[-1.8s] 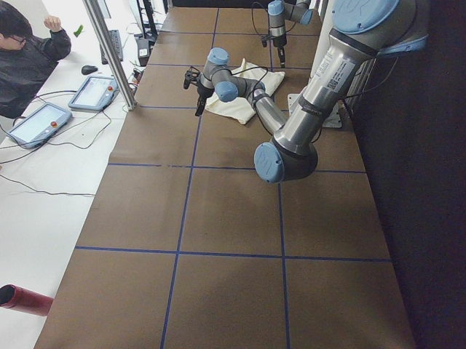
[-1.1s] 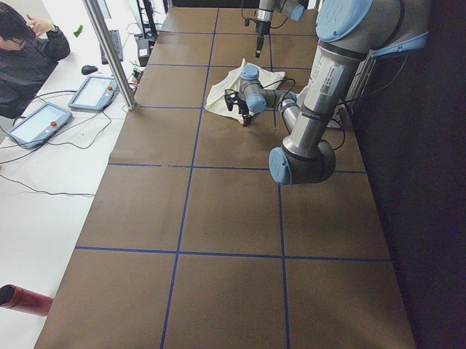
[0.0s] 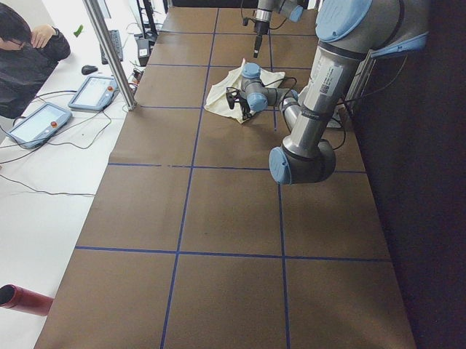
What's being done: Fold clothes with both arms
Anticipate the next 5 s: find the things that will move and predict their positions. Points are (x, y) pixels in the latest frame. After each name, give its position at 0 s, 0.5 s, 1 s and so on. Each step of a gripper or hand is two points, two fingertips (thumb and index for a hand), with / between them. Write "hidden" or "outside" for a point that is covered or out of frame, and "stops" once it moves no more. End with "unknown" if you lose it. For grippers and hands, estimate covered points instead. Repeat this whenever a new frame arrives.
cream cloth garment: (241, 92) (229, 99) (218, 106) (214, 108) stops
person's hand: (36, 39)/(33, 45) (35, 33)/(31, 37) (34, 27)/(29, 28) (34, 27)/(30, 30) (35, 29)/(31, 34) (35, 29)/(31, 34) (34, 26)/(28, 28) (35, 28)/(31, 32) (36, 31)/(33, 38) (35, 30)/(31, 34) (33, 27)/(29, 29)
robot's left gripper: (245, 120)/(244, 119) (214, 126)/(214, 125) (178, 119)/(178, 118) (170, 113)/(171, 112) (169, 117)/(173, 105) (180, 117)/(184, 104) (186, 118)/(190, 105) stops
robot's right gripper: (255, 58)/(256, 56) (253, 59)/(254, 56) (251, 59)/(252, 56) (249, 58)/(250, 55) (244, 64)/(246, 60) (239, 75)/(241, 69) (241, 87)/(242, 78) (246, 94)/(246, 84) (248, 95)/(247, 85) (248, 94)/(247, 84) (245, 88)/(244, 78)

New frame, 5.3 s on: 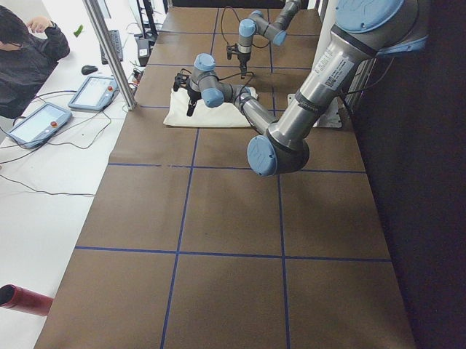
person's hand: (32, 25)/(27, 26) (33, 28)/(28, 29) (34, 31)/(28, 32) (34, 32)/(27, 31) (32, 31)/(26, 29) (31, 31)/(24, 28) (29, 30)/(22, 27) (30, 32)/(24, 32) (32, 36)/(27, 39) (34, 39)/(31, 46) (33, 34)/(28, 37)
robot's left gripper: (189, 116)/(193, 102) (190, 116)/(194, 101) (190, 115)/(195, 101) (190, 115)/(195, 101) (190, 114)/(195, 100) (190, 114)/(194, 99) (202, 116)/(204, 101) (237, 121)/(234, 106) (258, 125)/(251, 112) (258, 128)/(251, 118) (254, 125)/(253, 124)
robot's right gripper: (243, 78)/(241, 68) (227, 79)/(226, 69) (210, 85)/(211, 75) (209, 92)/(210, 82) (215, 93)/(216, 83) (215, 88)/(216, 77) (214, 79)/(215, 70) (227, 71)/(229, 65) (233, 74)/(235, 67) stops

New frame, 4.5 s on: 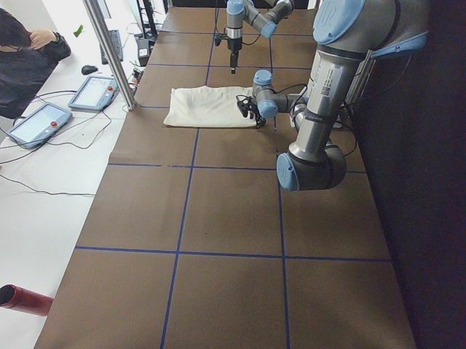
cream cloth garment: (211, 108) (210, 107) (210, 107) (209, 107) (209, 106) (208, 106) (208, 106) (208, 106) (211, 106) (219, 105) (223, 104)
person's hand: (34, 39)/(31, 46) (33, 35)/(28, 37) (32, 30)/(25, 28) (31, 28)/(24, 25) (30, 26)/(23, 23) (29, 24)/(22, 23) (32, 27)/(27, 28) (30, 26)/(24, 25) (29, 26)/(23, 24) (32, 27)/(26, 26) (33, 28)/(28, 29)
robot's left gripper: (258, 128)/(251, 117) (254, 125)/(253, 124) (253, 119)/(252, 119) (250, 116)/(250, 116) (250, 115)/(249, 114) (250, 115)/(249, 114) (249, 115)/(249, 114) (249, 114)/(249, 114) (249, 112)/(249, 112) (254, 106)/(254, 105) (268, 104)/(268, 104)
robot's right gripper: (234, 74)/(236, 68) (235, 75)/(237, 69) (239, 82)/(242, 75) (246, 91)/(253, 83) (246, 95)/(255, 87) (248, 97)/(256, 89) (249, 97)/(256, 90) (250, 97)/(254, 93) (249, 93)/(250, 93) (254, 87)/(254, 87) (266, 84)/(266, 84)

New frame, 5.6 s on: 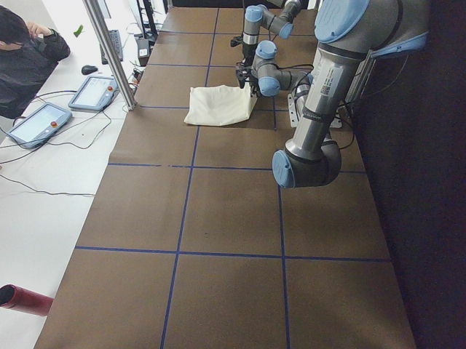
cream cloth garment: (221, 104) (214, 104) (208, 105) (202, 105) (198, 105) stops
person's hand: (34, 29)/(29, 33) (33, 26)/(27, 28) (32, 22)/(26, 23) (32, 22)/(25, 22) (32, 25)/(26, 25) (33, 30)/(27, 31) (33, 35)/(27, 37) (32, 37)/(26, 38) (30, 37)/(23, 32) (32, 35)/(25, 30) (34, 35)/(27, 30)
robot's left gripper: (244, 94)/(243, 94) (212, 100)/(212, 99) (202, 104)/(202, 103) (196, 106)/(195, 105) (180, 115)/(178, 110) (176, 120)/(173, 105) (186, 117)/(184, 100) (162, 140)/(166, 121) (123, 182)/(139, 165) (145, 226)/(166, 208) (159, 242)/(176, 221)
robot's right gripper: (241, 77)/(241, 77) (212, 79)/(212, 79) (200, 82)/(201, 82) (192, 81)/(192, 80) (183, 81)/(190, 78) (178, 76)/(189, 70) (177, 63)/(186, 57) (189, 33)/(192, 26) (211, 12)/(211, 4) (226, 1)/outside (231, 2)/outside

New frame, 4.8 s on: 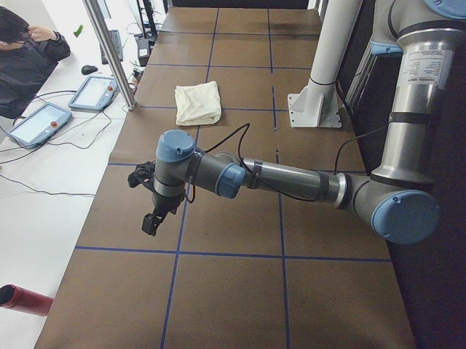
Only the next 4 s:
robot's left gripper: (153, 234)/(172, 215) (171, 241)/(186, 218) (189, 249)/(200, 225) (191, 250)/(202, 226) (191, 248)/(200, 223) (193, 247)/(199, 222) (194, 246)/(199, 220) stops
robot's right gripper: (229, 1)/outside (232, 2)/outside (235, 4)/outside (228, 10)/(229, 5) stops

